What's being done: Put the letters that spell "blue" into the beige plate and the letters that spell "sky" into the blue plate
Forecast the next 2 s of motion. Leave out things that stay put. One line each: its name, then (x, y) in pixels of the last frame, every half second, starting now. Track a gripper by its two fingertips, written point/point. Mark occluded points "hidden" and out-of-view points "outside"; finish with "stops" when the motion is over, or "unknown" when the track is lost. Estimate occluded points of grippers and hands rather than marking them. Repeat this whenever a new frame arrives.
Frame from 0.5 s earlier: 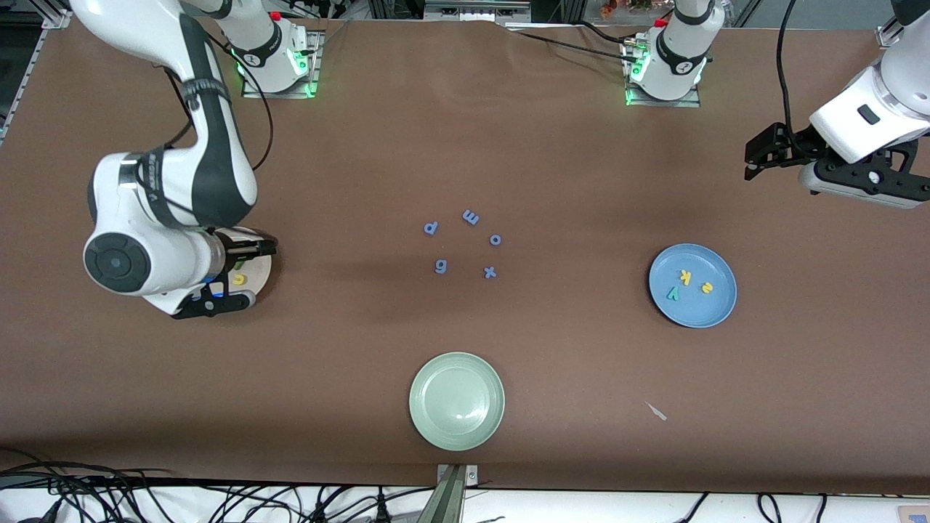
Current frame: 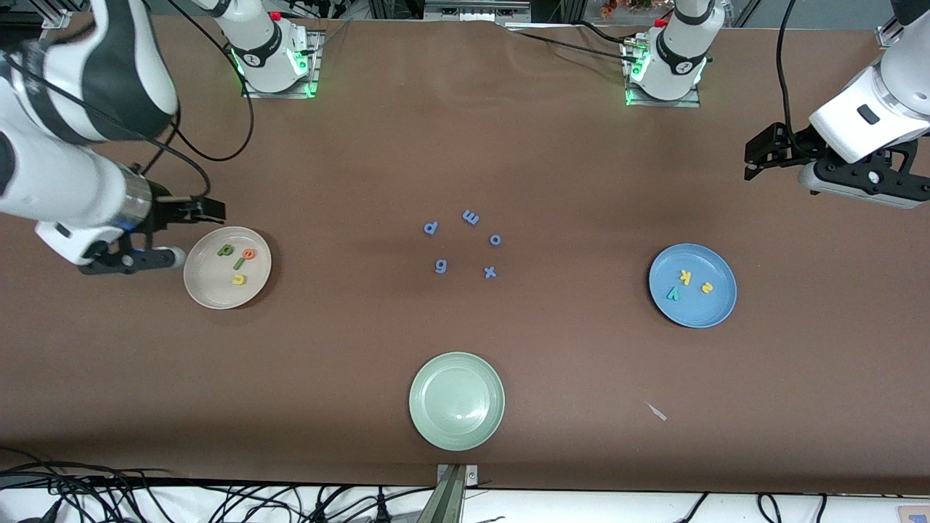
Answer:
robot's right gripper: (168, 224)/(220, 220) (104, 188)/(160, 188) (80, 181)/(137, 183) (74, 182)/(130, 184) (72, 184)/(128, 187)

